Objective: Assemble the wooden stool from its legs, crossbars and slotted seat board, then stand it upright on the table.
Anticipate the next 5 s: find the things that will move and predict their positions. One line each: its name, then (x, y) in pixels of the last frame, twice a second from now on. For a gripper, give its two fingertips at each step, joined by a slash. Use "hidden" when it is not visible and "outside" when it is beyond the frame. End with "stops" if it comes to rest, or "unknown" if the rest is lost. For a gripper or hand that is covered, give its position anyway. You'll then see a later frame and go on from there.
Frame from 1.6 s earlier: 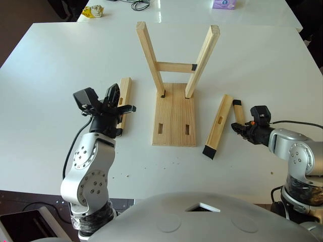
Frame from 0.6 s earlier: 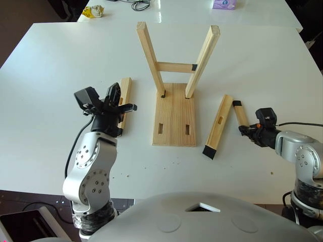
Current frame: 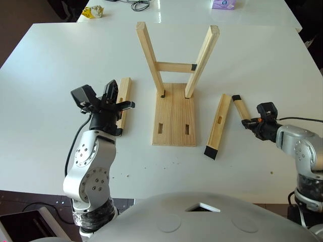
short wooden crossbar with black ends: (243, 111) (231, 72) (220, 33) (206, 17) (187, 35) (169, 53) (163, 62) (147, 78) (112, 98) (110, 90) (110, 94)
left gripper: (115, 80)/(107, 85) (128, 49)/(116, 52) (141, 18)/(126, 20) (155, 8)/(140, 6) (170, 29)/(162, 21) (186, 50)/(183, 37) (176, 57)/(173, 46) (157, 73)/(154, 64) (121, 98)/(119, 89) (119, 91)/(117, 82) (118, 95)/(116, 87)
right gripper: (242, 122)/(251, 120) (230, 81)/(239, 75) (219, 39)/(228, 31) (208, 25)/(216, 15) (199, 54)/(203, 41) (190, 82)/(191, 67) (197, 81)/(196, 63) (206, 77)/(207, 56) (214, 67)/(222, 46) (209, 68)/(218, 47) (208, 67)/(217, 47)

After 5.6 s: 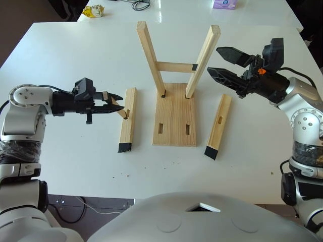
short wooden crossbar with black ends: (116, 105) (117, 103) (118, 109) (119, 113) (121, 115) (122, 117) (122, 120) (123, 117) (125, 113) (124, 109) (124, 105)
slotted wooden leg with black tip: (128, 120) (128, 120) (128, 126) (128, 130) (128, 132) (128, 135) (128, 136) (130, 133) (131, 130) (130, 126) (130, 121)
left gripper: (125, 107)/(123, 98) (126, 104)/(124, 95) (126, 112)/(126, 102) (128, 117)/(128, 107) (129, 119)/(131, 110) (130, 123)/(132, 114) (130, 127)/(132, 117) (130, 124)/(133, 115) (130, 121)/(133, 112) (132, 114)/(134, 102) (134, 107)/(136, 93)
right gripper: (207, 68)/(217, 49) (204, 73)/(212, 52) (203, 73)/(211, 53) (201, 77)/(209, 58) (199, 84)/(207, 64) (197, 87)/(204, 67) (194, 87)/(202, 68) (192, 83)/(202, 67) (189, 79)/(201, 65) stops

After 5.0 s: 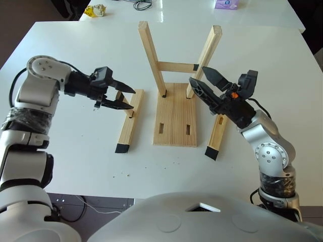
left gripper: (134, 107)/(136, 93) (136, 77)/(129, 69) (136, 58)/(122, 56) (132, 58)/(118, 59) (126, 55)/(110, 56) (118, 63)/(98, 60) (123, 121)/(107, 117) (135, 132)/(118, 129) (140, 134)/(121, 132) (136, 127)/(123, 127) (138, 129)/(125, 129)
right gripper: (190, 78)/(202, 67) (191, 78)/(204, 68) (192, 77)/(204, 67) (190, 76)/(201, 66) (195, 76)/(207, 67) (214, 83)/(228, 79) (225, 84)/(240, 82) (227, 76)/(242, 73) (224, 71)/(238, 68) (218, 70)/(232, 66) (218, 69)/(231, 65)

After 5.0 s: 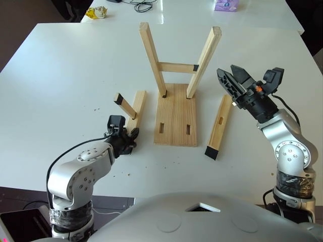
short wooden crossbar with black ends: (125, 106) (80, 40) hidden hidden hidden (164, 2) (158, 5) (145, 8) (149, 8) (161, 40) (177, 89)
slotted wooden leg with black tip: (134, 122) (106, 56) hidden (168, 8) (177, 15) (186, 22) (190, 29) (192, 32) (191, 33) (205, 58) (215, 88)
left gripper: (138, 129)/(125, 129) (113, 69)/(98, 74) outside (180, 9)/(156, 5) (181, 29)/(161, 18) (182, 48)/(166, 32) (183, 61)/(168, 41) (184, 65)/(170, 46) (178, 61)/(166, 41) (142, 60)/(132, 47) (91, 61)/(78, 66)
right gripper: (218, 69)/(231, 65) (229, 21)/(245, 19) (225, 0)/(242, 0) outside outside (217, 0)/(227, 0) (217, 0)/(226, 0) (214, 0)/(219, 0) (214, 0)/(217, 0) (215, 31)/(216, 26) (208, 87)/(211, 73)

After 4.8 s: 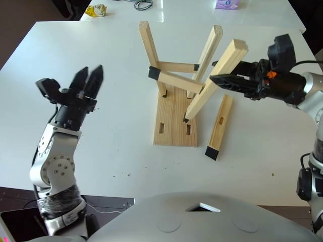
short wooden crossbar with black ends: (176, 80) (178, 102) (177, 102) (178, 100) (177, 99) (177, 99) (177, 99) (177, 99) (178, 97) (176, 103) (178, 104)
slotted wooden leg with black tip: (216, 80) (215, 100) (213, 100) (215, 98) (212, 98) (211, 97) (211, 96) (211, 95) (213, 93) (212, 98) (213, 98)
slotted seat board with two legs: (176, 93) (176, 93) (176, 93) (176, 93) (176, 93) (177, 92) (179, 90) (181, 88) stops
left gripper: (101, 65)/(87, 67) (77, 56)/(65, 65) (80, 60)/(68, 69) (83, 66)/(72, 74) (86, 67)/(75, 75) (89, 69)/(78, 77) (93, 71)/(82, 79) (96, 74)/(85, 82) stops
right gripper: (209, 77)/(212, 64) (207, 101)/(209, 86) (206, 101)/(208, 86) (207, 98)/(209, 83) (205, 97)/(208, 83) (205, 97)/(207, 83) (204, 97)/(206, 82) (204, 96)/(206, 81) (206, 95)/(207, 79) (203, 102)/(205, 86) (205, 103)/(206, 86)

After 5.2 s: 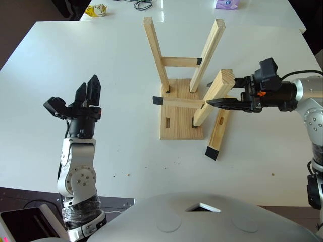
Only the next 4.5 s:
short wooden crossbar with black ends: (179, 103) (180, 104) (171, 100) (168, 101) (167, 103) (166, 106) stops
slotted wooden leg with black tip: (214, 97) (213, 101) (202, 99) (200, 99) (199, 101) (199, 103) stops
slotted seat board with two legs: (182, 88) (184, 87) (174, 81) (172, 83) (170, 84) stops
left gripper: (95, 75)/(85, 82) (98, 75)/(88, 82) (106, 75)/(95, 81) (112, 77)/(100, 84) (105, 78)/(94, 85) (99, 79)/(88, 87) (77, 78)/(67, 87) (52, 96)/(47, 112) (42, 97)/(39, 115) (41, 97)/(39, 116)
right gripper: (206, 102)/(207, 85) (207, 105)/(208, 89) (196, 104)/(198, 89) (194, 105)/(195, 89) (190, 112)/(191, 94) (186, 120)/(188, 98) (193, 121)/(202, 101) (207, 116)/(222, 103) (213, 109)/(231, 101) (214, 105)/(232, 101)

